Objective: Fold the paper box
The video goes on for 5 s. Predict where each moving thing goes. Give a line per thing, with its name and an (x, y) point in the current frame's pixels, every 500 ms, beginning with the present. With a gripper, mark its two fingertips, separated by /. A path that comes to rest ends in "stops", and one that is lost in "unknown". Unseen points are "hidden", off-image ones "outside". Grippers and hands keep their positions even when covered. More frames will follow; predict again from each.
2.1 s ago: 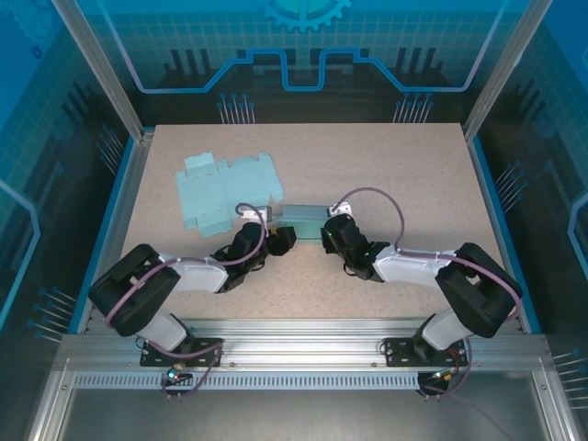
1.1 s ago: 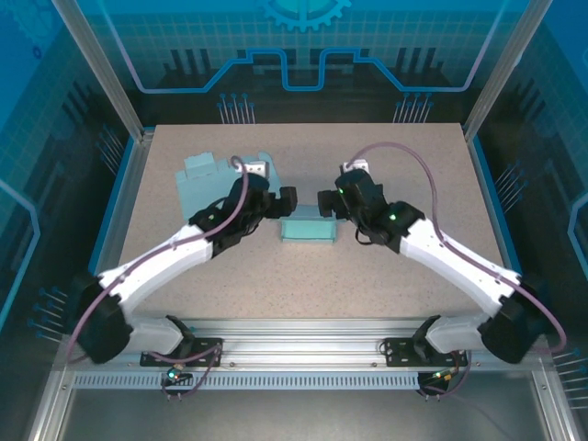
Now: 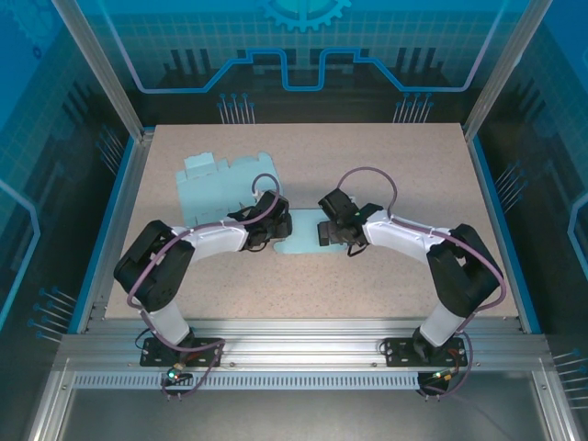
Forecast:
light blue paper box: (309, 231) (309, 231) (310, 230) (311, 238) (312, 238) (312, 238) (313, 238) (314, 238) (310, 238) (304, 241) (302, 242)
robot's left gripper: (266, 225)/(284, 224) (270, 225)/(285, 224) (276, 223)/(287, 222) (259, 225)/(283, 222) (219, 230)/(248, 221) (215, 233)/(245, 224) (214, 233)/(244, 224) (216, 223)/(247, 217) (231, 208)/(262, 208) (251, 200)/(270, 212) (267, 201)/(279, 213)
robot's right gripper: (328, 235)/(360, 232) (329, 233)/(361, 232) (329, 236)/(359, 236) (314, 256)/(344, 238) (302, 273)/(315, 250) (307, 261)/(314, 250) (309, 246)/(309, 246) (309, 239)/(310, 239) (314, 227)/(314, 227) (307, 229)/(307, 228) (302, 229)/(304, 226)

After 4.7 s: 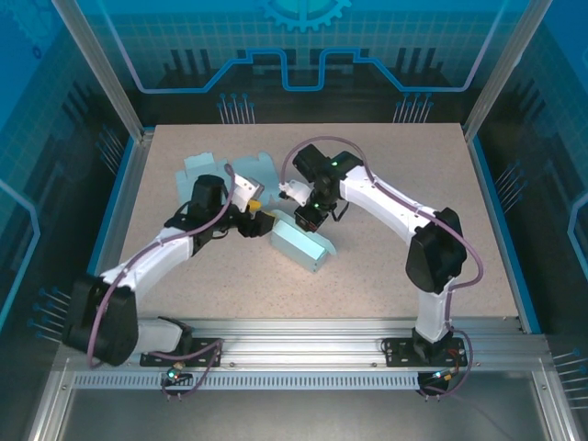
light blue paper box: (302, 242) (302, 242) (302, 241) (305, 238) (308, 234) (309, 232) (311, 231) (310, 230) (313, 227) stops
robot's left gripper: (260, 205)/(275, 217) (269, 204)/(279, 215) (273, 211)/(278, 216) (275, 215)/(277, 216) (277, 214)/(277, 215) (278, 213)/(278, 213) (279, 213)/(279, 213) (280, 211)/(280, 212) (284, 220)/(285, 221) stops
robot's right gripper: (303, 227)/(303, 227) (301, 229)/(304, 225) (302, 227)/(313, 216) (331, 239)/(347, 231) (336, 232)/(357, 224) (344, 223)/(359, 218) (341, 225)/(353, 220) (342, 218)/(344, 217) (343, 214)/(345, 213) (341, 208)/(342, 208) (340, 206)/(341, 206)

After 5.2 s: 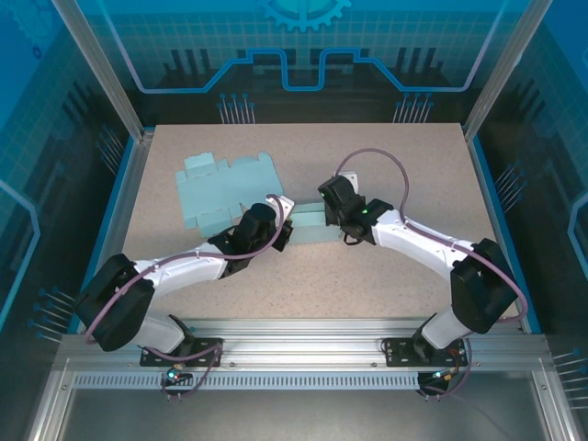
robot's left gripper: (288, 220)/(288, 220) (288, 219)/(288, 220) (284, 209)/(297, 217) (264, 193)/(277, 201) (273, 207)/(282, 213) (282, 208)/(285, 210) stops

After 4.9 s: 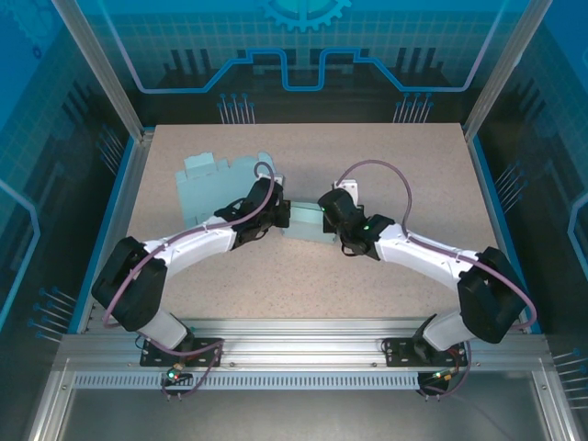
robot's left gripper: (284, 209)/(284, 209) (283, 209)/(283, 209) (281, 214)/(282, 214) (267, 224)/(292, 226) (258, 217)/(286, 214) (273, 215)/(286, 212) (275, 214)/(286, 211) (276, 214)/(287, 211) (274, 216)/(285, 213) (272, 221)/(281, 218) (264, 229)/(281, 226)
robot's right gripper: (337, 210)/(338, 210) (336, 208)/(337, 208) (335, 218)/(335, 218) (334, 219)/(334, 219) (330, 222)/(332, 221) (327, 224)/(340, 222) (312, 223)/(345, 218) (317, 217)/(343, 219) (318, 219)/(334, 222) (318, 216)/(331, 219) (315, 214)/(328, 217)

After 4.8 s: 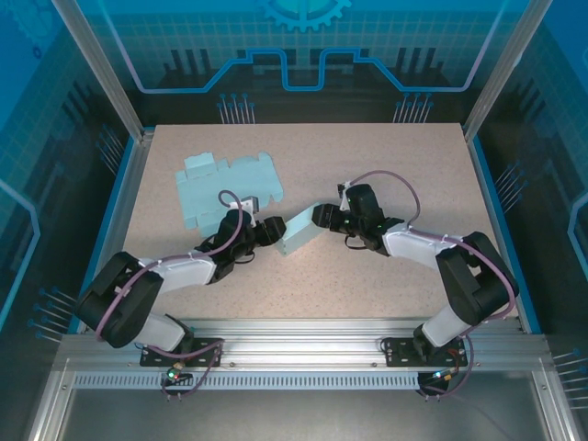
light blue paper box: (300, 229) (301, 228) (302, 226) (302, 225) (302, 225) (304, 224) (320, 214) (352, 193) (375, 183) stops
robot's left gripper: (267, 226)/(282, 222) (261, 230)/(280, 228) (271, 236)/(284, 235) (261, 234)/(285, 234) (280, 208)/(305, 221) (286, 218)/(301, 230) (297, 215)/(305, 226) (339, 190)/(345, 202) (364, 179)/(367, 194) (357, 179)/(360, 207) (267, 142)/(298, 157)
robot's right gripper: (315, 215)/(328, 218) (314, 213)/(326, 216) (315, 211)/(328, 215) (315, 210)/(328, 213) (316, 211)/(329, 214) (317, 211)/(330, 214) (335, 218)/(360, 222) (393, 220)/(430, 229) (413, 225)/(451, 237) (415, 231)/(453, 241) (388, 227)/(425, 233)

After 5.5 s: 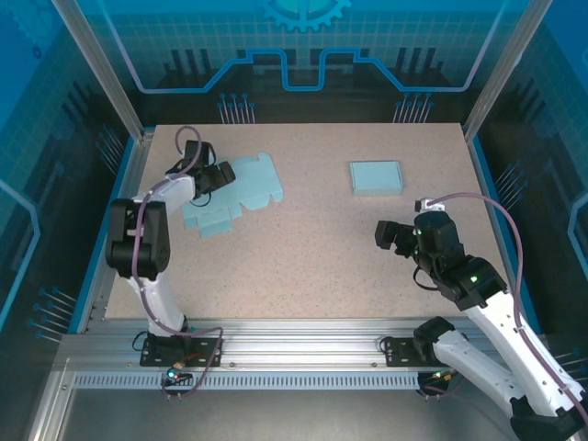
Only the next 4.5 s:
flat light blue box blank: (227, 191) (233, 192) (262, 213) (292, 235) (303, 243) stops
robot's left gripper: (203, 187)/(227, 175) (230, 200)/(251, 191) (263, 225)/(287, 223) (282, 247)/(305, 255) (228, 267)/(250, 257) (237, 268)/(251, 257) (238, 268)/(249, 259) (238, 268)/(248, 260) (245, 253)/(255, 244) (243, 258)/(255, 247)
robot's right gripper: (385, 225)/(420, 230) (385, 225)/(420, 230) (378, 223)/(413, 227) (352, 227)/(385, 227) (340, 230)/(373, 227) (337, 232)/(370, 229) (338, 233)/(371, 230) (334, 239)/(367, 234) stops

